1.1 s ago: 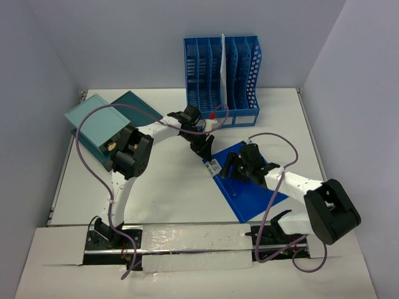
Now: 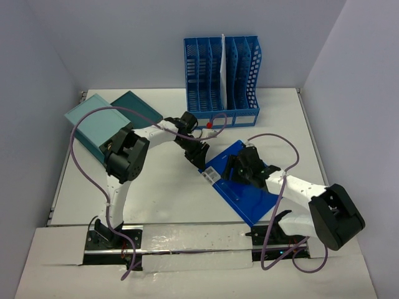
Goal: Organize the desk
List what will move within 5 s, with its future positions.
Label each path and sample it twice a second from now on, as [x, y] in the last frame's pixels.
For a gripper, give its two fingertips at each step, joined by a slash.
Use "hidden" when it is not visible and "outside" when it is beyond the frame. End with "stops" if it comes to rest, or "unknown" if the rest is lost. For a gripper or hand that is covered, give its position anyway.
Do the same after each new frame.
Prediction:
blue plastic folder: [243, 183] [243, 183] [243, 183] [242, 182] [241, 181] [241, 180] [241, 178] [239, 178] [235, 171] [228, 144] [235, 75]
robot's left gripper: [202, 168]/[205, 171] [203, 170]/[205, 172] [205, 168]/[205, 168] [203, 167]/[203, 167] [199, 169]/[199, 169] [199, 168]/[199, 168] [198, 169]/[200, 172] [196, 160]/[204, 170] [179, 133]/[191, 145] [144, 119]/[160, 130] [125, 124]/[143, 132]
robot's right gripper: [222, 176]/[235, 179] [226, 179]/[239, 182] [223, 183]/[237, 184] [207, 189]/[221, 181] [210, 188]/[220, 177] [221, 182]/[223, 177] [225, 180]/[226, 179] [227, 178]/[227, 178] [226, 167]/[227, 167] [235, 145]/[236, 145] [244, 73]/[246, 73]

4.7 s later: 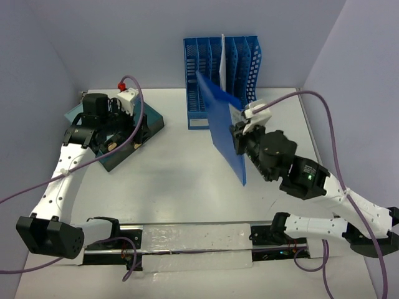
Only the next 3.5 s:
blue plastic folder: [224, 127] [236, 54] [223, 46] [213, 44] [209, 54] [205, 69] [208, 83] [206, 84]
robot's left gripper: [135, 122]/[152, 132] [121, 121]/[139, 129] [118, 122]/[137, 130] [117, 122]/[136, 130] [117, 122]/[135, 130] [114, 123]/[133, 131] [108, 128]/[128, 134] [79, 145]/[103, 145]
robot's right gripper: [231, 125]/[233, 124] [237, 47]/[239, 47] [220, 29]/[222, 29] [212, 32]/[214, 32] [209, 46]/[211, 46] [204, 66]/[205, 66] [209, 83]/[232, 82] [271, 134]/[289, 144]

